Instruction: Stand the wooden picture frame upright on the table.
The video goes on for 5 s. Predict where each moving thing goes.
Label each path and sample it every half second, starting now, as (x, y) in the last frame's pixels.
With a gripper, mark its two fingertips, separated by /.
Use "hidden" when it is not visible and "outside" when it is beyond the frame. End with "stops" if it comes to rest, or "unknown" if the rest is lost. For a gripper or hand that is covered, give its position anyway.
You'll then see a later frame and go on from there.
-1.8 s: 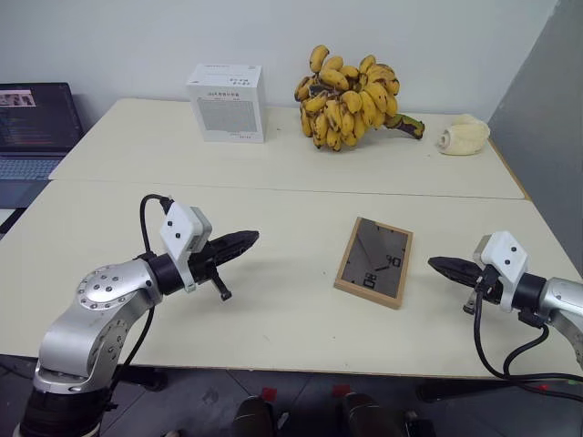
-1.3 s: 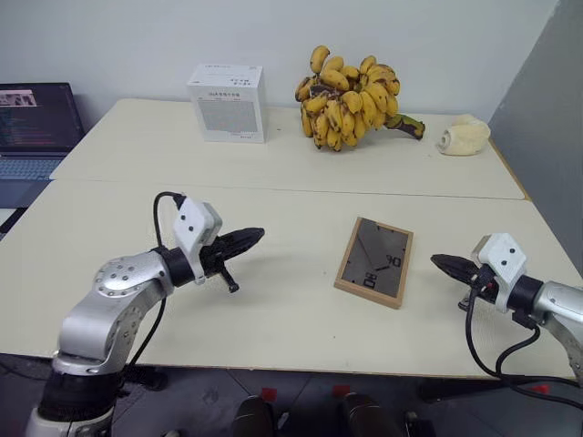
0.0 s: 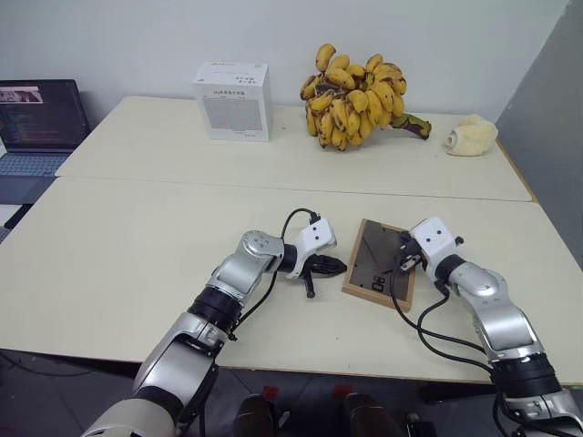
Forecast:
wooden picture frame: (382, 265) (381, 264) (373, 259) (366, 256) (365, 256) (363, 257) (356, 255) (345, 252) (342, 249) (346, 242) (341, 215)
left gripper: (346, 267)/(346, 269) (345, 265)/(345, 268) (338, 263)/(338, 266) (308, 261)/(308, 264) (304, 260)/(304, 263) (324, 258)/(322, 262) (339, 260)/(332, 266) (343, 259)/(335, 265) (340, 256)/(334, 262) (333, 254)/(330, 257) (328, 234)/(324, 238)
right gripper: (399, 237)/(402, 234) (407, 243)/(410, 241) (408, 245)/(411, 242) (404, 244)/(407, 242) (410, 249)/(413, 247) (410, 251)/(413, 249) (393, 248)/(396, 245) (376, 244)/(378, 242) (366, 245)/(372, 242) (361, 240)/(375, 235) (358, 209)/(377, 197)

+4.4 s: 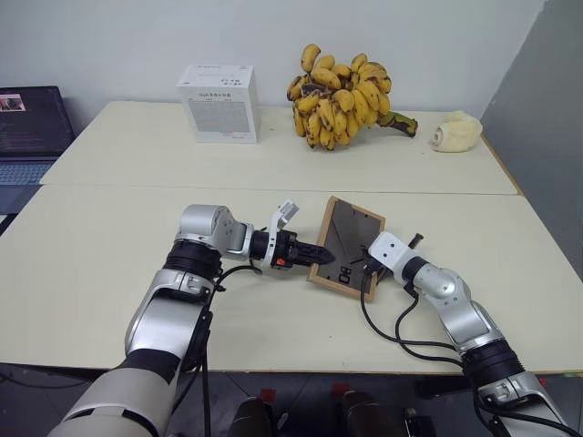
wooden picture frame: (347, 248) (342, 221) (337, 194) (338, 177) (340, 172) (343, 168) (340, 173) (337, 191) (336, 209) (337, 222) (335, 223)
left gripper: (334, 258)/(331, 261) (329, 238)/(325, 242) (323, 218)/(319, 222) (324, 205)/(320, 210) (325, 199)/(321, 203) (327, 194)/(323, 198) (324, 198)/(320, 202) (321, 215)/(317, 217) (318, 231)/(314, 233) (316, 244)/(311, 246) (315, 244)/(311, 246)
right gripper: (362, 247)/(374, 242) (359, 215)/(377, 204) (356, 184)/(379, 167) (339, 173)/(368, 146) (333, 175)/(363, 148) (329, 178)/(360, 151) (364, 205)/(392, 171) (395, 221)/(415, 187) (376, 200)/(383, 201) (366, 185)/(364, 208) (364, 187)/(364, 205)

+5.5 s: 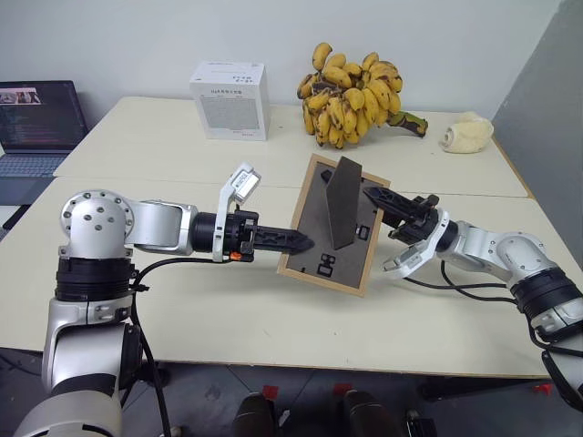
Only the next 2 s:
wooden picture frame: (333, 224) (326, 229) (314, 218) (300, 210) (298, 228)
left gripper: (314, 243)/(310, 246) (275, 229)/(267, 220) (233, 237)/(217, 220) (217, 261)/(196, 247) (226, 261)/(205, 246)
right gripper: (363, 189)/(363, 202) (354, 197)/(356, 206) (331, 216)/(336, 216) (302, 251)/(311, 240) (297, 267)/(306, 258)

